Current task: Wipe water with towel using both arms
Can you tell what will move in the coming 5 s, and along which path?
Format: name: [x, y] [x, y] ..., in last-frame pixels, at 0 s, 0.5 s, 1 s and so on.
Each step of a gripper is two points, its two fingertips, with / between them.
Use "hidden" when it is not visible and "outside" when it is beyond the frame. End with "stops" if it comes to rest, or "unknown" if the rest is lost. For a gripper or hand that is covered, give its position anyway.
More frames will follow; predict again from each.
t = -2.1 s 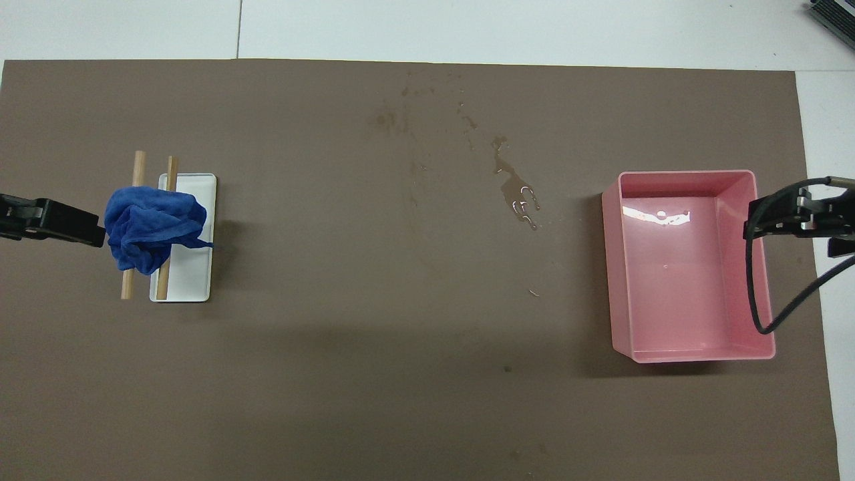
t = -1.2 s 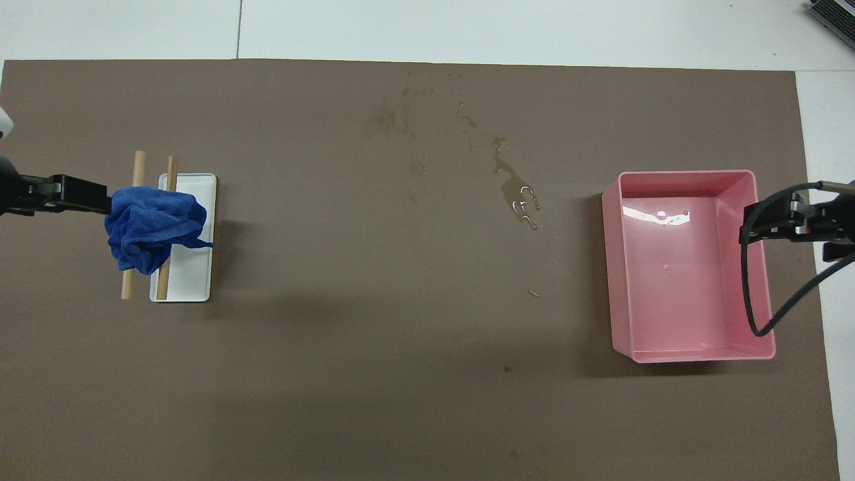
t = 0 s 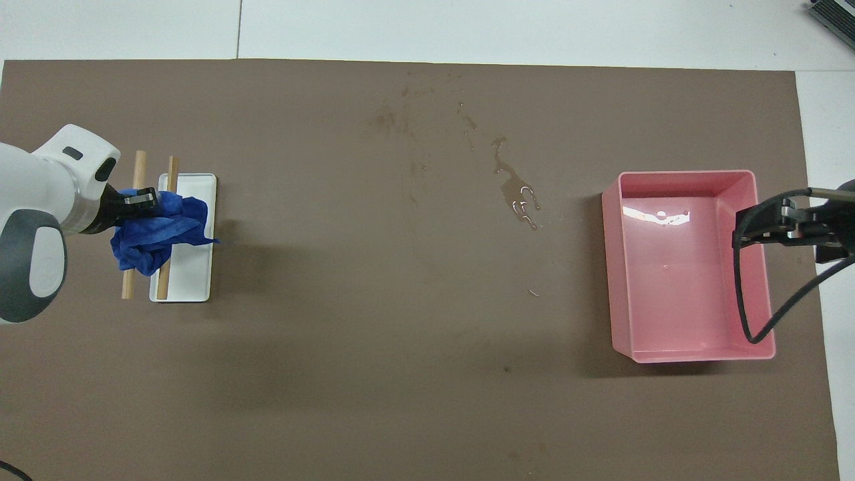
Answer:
blue towel: [158, 230] [148, 227] [178, 201] [256, 185] [307, 174] [357, 179] [413, 189] [434, 203] [436, 227] [434, 230] [438, 225]
robot's left gripper: [160, 211]/[125, 220] [131, 209]/[120, 212] [152, 183]/[143, 191] [232, 171]/[229, 183] [284, 158]/[285, 172] [327, 173]/[327, 187] [382, 176]/[382, 190] [406, 192]/[405, 206] [421, 218]/[420, 232] [411, 222]/[410, 237] [419, 219]/[417, 234]
robot's right gripper: [817, 254]/[738, 240] [818, 254]/[739, 241] [803, 256]/[726, 242] [722, 242]/[653, 234] [592, 222]/[525, 233] [535, 222]/[477, 254] [503, 201]/[462, 253] [479, 202]/[447, 266] [471, 202]/[442, 268] [477, 193]/[448, 255] [478, 195]/[450, 255]

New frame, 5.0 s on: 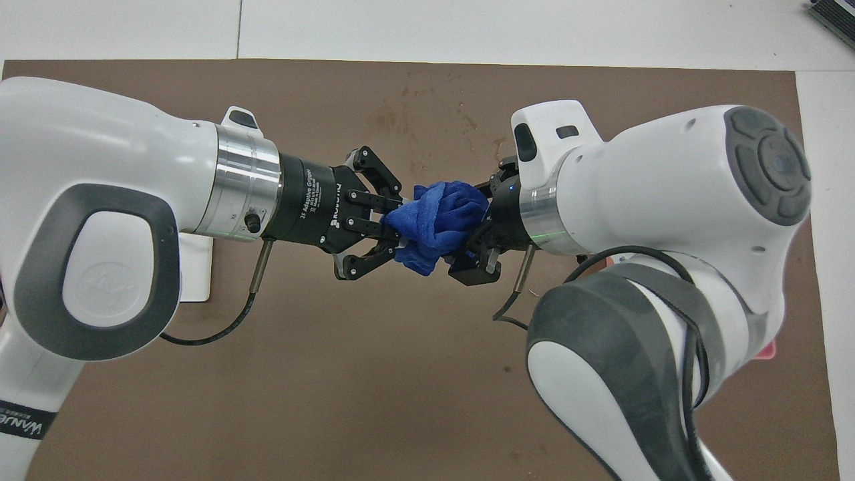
blue towel: [438, 224] [434, 224] [430, 224] [431, 223] [435, 220] [483, 183] [489, 127] [507, 107] [502, 138] [506, 158] [516, 179]
robot's left gripper: [419, 219]/[418, 234] [422, 218]/[421, 232] [422, 219]/[421, 233] [421, 210]/[419, 243] [358, 164]/[352, 238] [235, 122]/[218, 190] [192, 160]/[133, 194] [149, 204]/[77, 213] [149, 224]/[75, 230] [142, 232]/[68, 237] [134, 230]/[60, 237]
robot's right gripper: [478, 195]/[450, 255] [457, 206]/[429, 263] [442, 225]/[433, 243] [442, 226]/[435, 240] [450, 221]/[443, 235] [496, 188]/[488, 199] [493, 128]/[484, 136] [515, 107]/[505, 114] [510, 143]/[503, 151] [512, 166]/[506, 174] [525, 189]/[519, 197]

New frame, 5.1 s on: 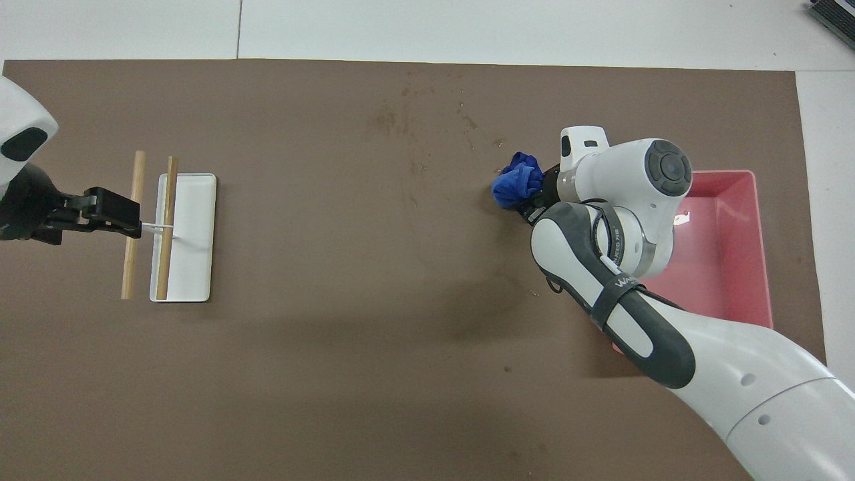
blue towel: [518, 183] [529, 206] [517, 223] [500, 218] [494, 192] [520, 166] [596, 188] [676, 232] [694, 260] [685, 277] [683, 281]
robot's right gripper: [528, 195]/[522, 202] [539, 220]/[533, 227] [521, 238]/[515, 245] [493, 231]/[486, 237] [506, 199]/[498, 206] [510, 172]/[502, 178] [604, 192]/[594, 198] [690, 235]/[678, 237] [718, 290]/[696, 288] [740, 281]/[684, 272] [813, 259]/[736, 244]

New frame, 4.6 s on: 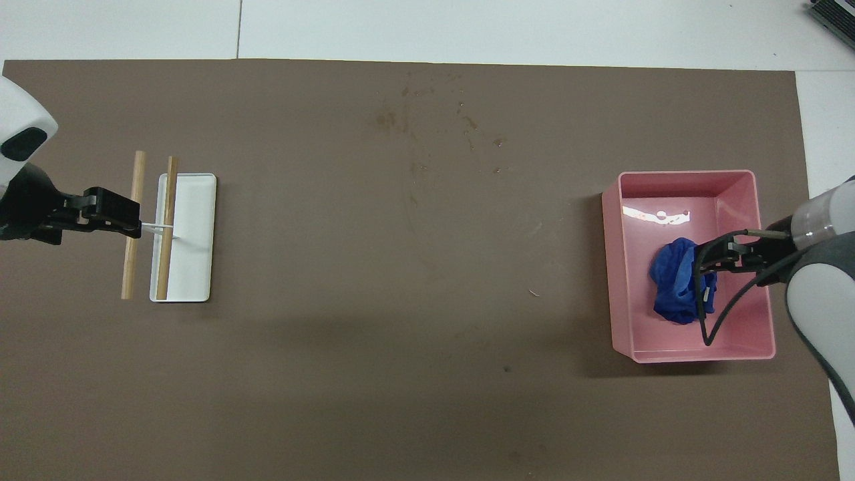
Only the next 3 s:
robot's right gripper: [757, 279]/[696, 269] [828, 250]/[748, 233] [836, 240]/[755, 222] [828, 235]/[750, 217] [827, 237]/[749, 219] [828, 234]/[749, 225] [825, 235]/[746, 226]

